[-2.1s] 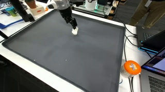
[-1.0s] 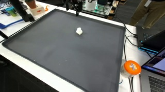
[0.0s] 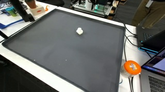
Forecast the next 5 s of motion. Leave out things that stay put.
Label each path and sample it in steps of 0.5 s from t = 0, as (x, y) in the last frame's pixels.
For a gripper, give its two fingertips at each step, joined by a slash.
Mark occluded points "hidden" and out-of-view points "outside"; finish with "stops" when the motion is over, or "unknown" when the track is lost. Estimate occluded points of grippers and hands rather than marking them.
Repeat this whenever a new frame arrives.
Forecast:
gripper: (80, 4)/(91, 9) (78, 11)/(90, 15) (78, 9)/(90, 14) (78, 15)/(90, 19) (76, 23)/(86, 27) (76, 25)/(86, 29) (77, 24)/(87, 29) (78, 26)/(88, 31) (78, 28)/(88, 33) (79, 29)/(90, 34) (78, 31)/(89, 36)

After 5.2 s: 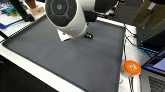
gripper: (77, 32)/(88, 37) (73, 33)/(84, 37) (73, 35)/(84, 39) (74, 31)/(85, 35) (76, 28)/(87, 32) (76, 28)/(87, 31) (77, 28)/(88, 31) (80, 25)/(90, 28) (79, 26)/(90, 29) (77, 28)/(87, 31) (76, 26)/(85, 30)

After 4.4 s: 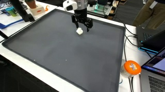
gripper: (78, 28)/(88, 31) (76, 26)/(85, 30) (75, 27)/(84, 31) (73, 24)/(81, 28) (69, 21)/(78, 23) (69, 21)/(78, 23) (67, 20)/(77, 23) (73, 23)/(83, 25) (80, 24)/(90, 26) (81, 25)/(91, 28) (82, 25)/(91, 28)

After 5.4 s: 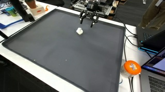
gripper: (82, 24)/(92, 28) (81, 25)/(90, 28) (81, 26)/(90, 29) (82, 26)/(91, 30) (75, 23)/(84, 26) (68, 15)/(80, 16) outside outside (72, 14)/(81, 11) (67, 19)/(74, 16) (70, 22)/(78, 19)

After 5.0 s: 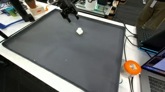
white putty lump: (80, 31) (80, 31) (80, 31) (80, 31) (79, 31) (77, 32) (73, 31) (69, 32) stops
gripper: (70, 22)/(78, 19) (76, 26)/(82, 24) (78, 28)/(85, 27) (79, 30)/(85, 30) (78, 31)/(83, 32) (79, 31)/(81, 32) (71, 30)/(72, 30) (71, 31)/(72, 31) (68, 33)/(69, 33) (66, 30)/(72, 33) (67, 29)/(74, 31)

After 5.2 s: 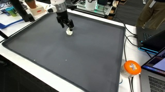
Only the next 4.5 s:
white putty lump: (69, 31) (67, 29) (70, 31) (72, 31) stops
gripper: (63, 28)/(71, 31) (59, 25)/(68, 29) (63, 27)/(72, 31) (67, 29)/(76, 33) (68, 30)/(76, 33) (64, 24)/(73, 27) outside/(75, 3) outside/(79, 2) (69, 3)/(81, 8) (65, 14)/(76, 20)

